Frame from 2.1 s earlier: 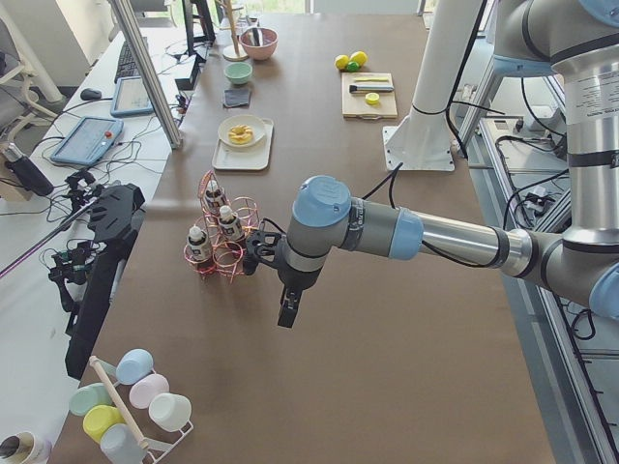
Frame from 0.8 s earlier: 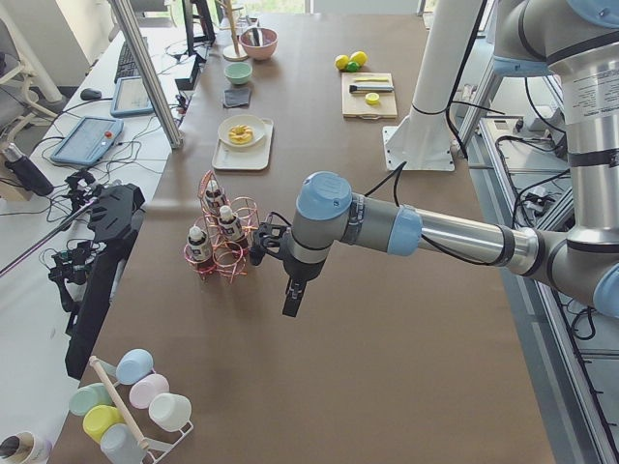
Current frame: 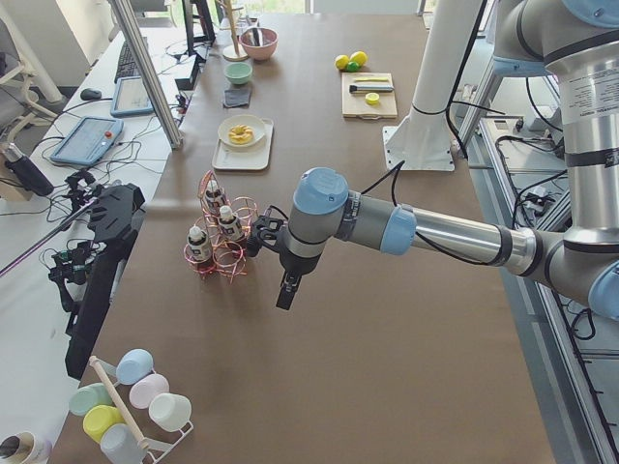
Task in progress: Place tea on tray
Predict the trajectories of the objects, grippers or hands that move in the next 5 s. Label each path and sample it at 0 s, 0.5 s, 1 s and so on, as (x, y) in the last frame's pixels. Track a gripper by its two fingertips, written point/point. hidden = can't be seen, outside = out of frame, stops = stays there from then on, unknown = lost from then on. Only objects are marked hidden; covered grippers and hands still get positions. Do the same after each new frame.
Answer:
tea bottle with white cap: (232, 228) (232, 228) (232, 228) (232, 228) (232, 228) (232, 228) (232, 228) (232, 226) (232, 220) (233, 213) (241, 196)
robot's left gripper: (283, 307)/(294, 275) (269, 277)/(279, 247) (252, 225)/(263, 199) (230, 216)/(242, 194) (219, 216)/(230, 195) (221, 215)/(231, 197) (219, 222)/(230, 204) (220, 219)/(228, 205) (221, 218)/(226, 209) (219, 200)/(223, 192) (214, 184)/(219, 176)

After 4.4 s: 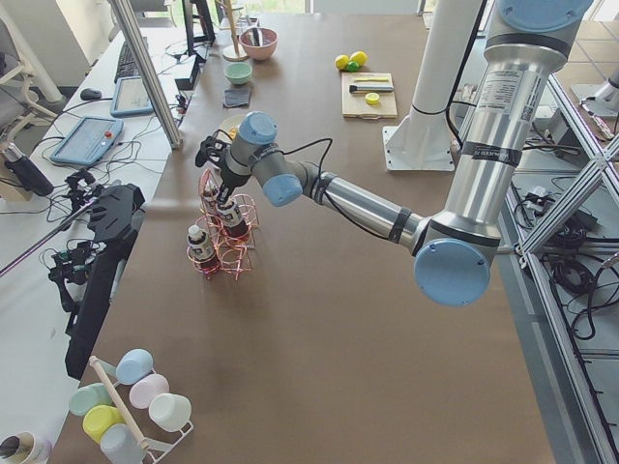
tea bottle with white cap: (232, 216) (240, 199) (249, 181) (265, 156) (282, 132) (296, 128) (308, 126) (309, 126) stops
robot's left gripper: (220, 205)/(224, 197) (214, 188)/(219, 180) (239, 156)/(243, 148) (263, 120)/(266, 113) (278, 105)/(280, 99) (290, 108)/(293, 103) (298, 107)/(301, 102) (298, 107)/(303, 99) (297, 107)/(305, 95) (283, 118)/(291, 105) (264, 151)/(275, 135)

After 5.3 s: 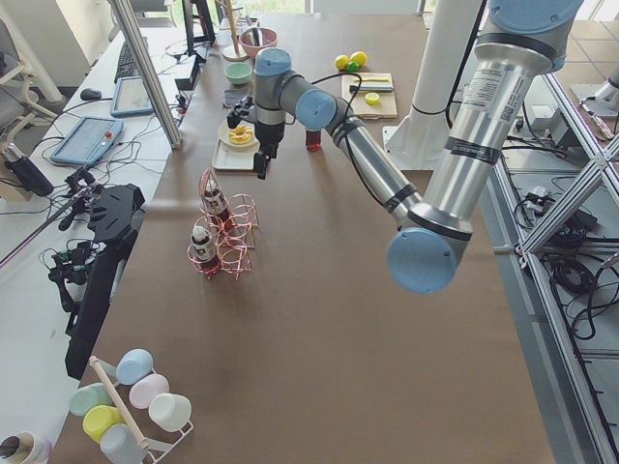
robot's left gripper: (262, 190)/(273, 170) (282, 250)/(292, 224) (291, 260)/(299, 232) (293, 262)/(301, 233) (293, 261)/(301, 233) (291, 261)/(299, 233) (290, 260)/(298, 232) (290, 260)/(298, 232) (287, 263)/(296, 235) stops
robot's right gripper: outside (304, 2)/outside (303, 5)/outside (303, 6)/outside (295, 21)/(287, 12) (297, 40)/(290, 33) (309, 61)/(306, 55) (319, 80)/(318, 73) (319, 96)/(318, 88) (318, 102)/(316, 94) (314, 106)/(313, 98)

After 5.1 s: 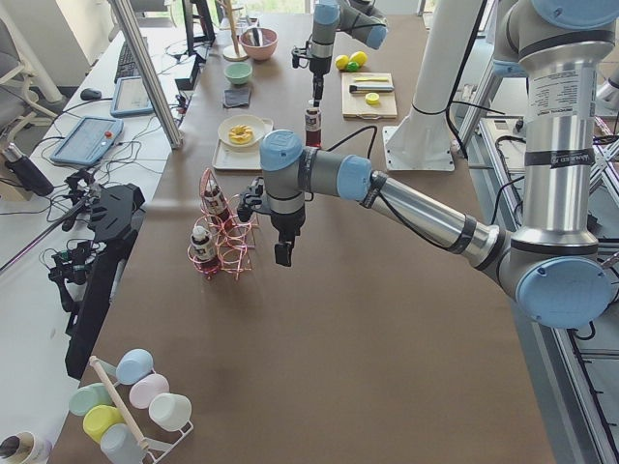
tea bottle with white cap: (313, 126) (313, 126) (313, 127) (291, 127) (266, 127) (245, 128) (239, 132) (234, 137) (231, 139) stops
robot's right gripper: (314, 106)/(313, 98) (312, 107)/(312, 100) (309, 110)/(309, 104) (300, 102)/(300, 98) (263, 98)/(264, 93) (227, 112)/(230, 108) (222, 118)/(226, 112) (221, 114)/(228, 105) (243, 77)/(247, 70) (268, 38)/(268, 31) (285, 11)/(283, 4)

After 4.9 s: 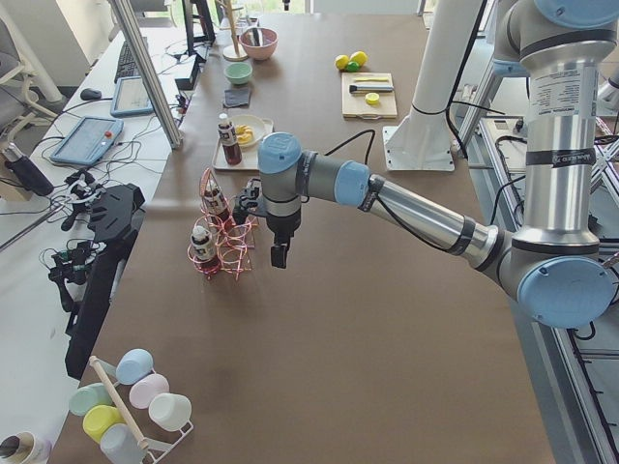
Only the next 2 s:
robot's left gripper: (282, 267)/(290, 238) (281, 266)/(287, 237) (286, 281)/(294, 251) (285, 281)/(294, 252) (279, 281)/(289, 251)
robot's right gripper: (284, 14)/(282, 7) outside stops

